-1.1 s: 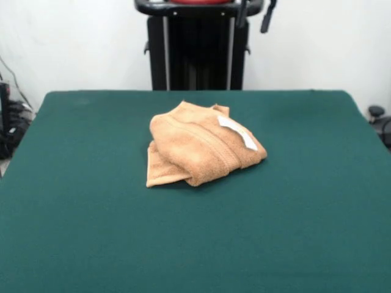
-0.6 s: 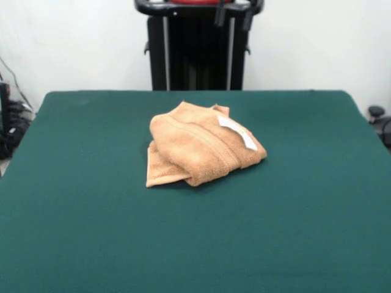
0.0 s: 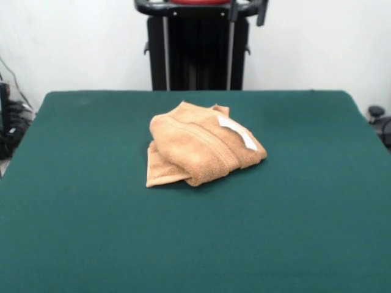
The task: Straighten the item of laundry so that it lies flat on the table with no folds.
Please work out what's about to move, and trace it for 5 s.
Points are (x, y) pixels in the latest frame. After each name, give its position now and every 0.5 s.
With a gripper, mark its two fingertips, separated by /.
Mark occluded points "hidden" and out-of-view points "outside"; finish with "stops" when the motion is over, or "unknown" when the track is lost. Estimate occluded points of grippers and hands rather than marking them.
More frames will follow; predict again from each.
gripper: (258, 26)/(238, 23) (269, 22)/(250, 19) (264, 23)/(246, 19) (253, 32)/(237, 28) (256, 47)/(242, 42) (255, 58)/(241, 53) (244, 59)/(231, 53) (239, 62)/(226, 56) (236, 67)/(224, 60) (234, 70)/(222, 64) (229, 75)/(217, 68)

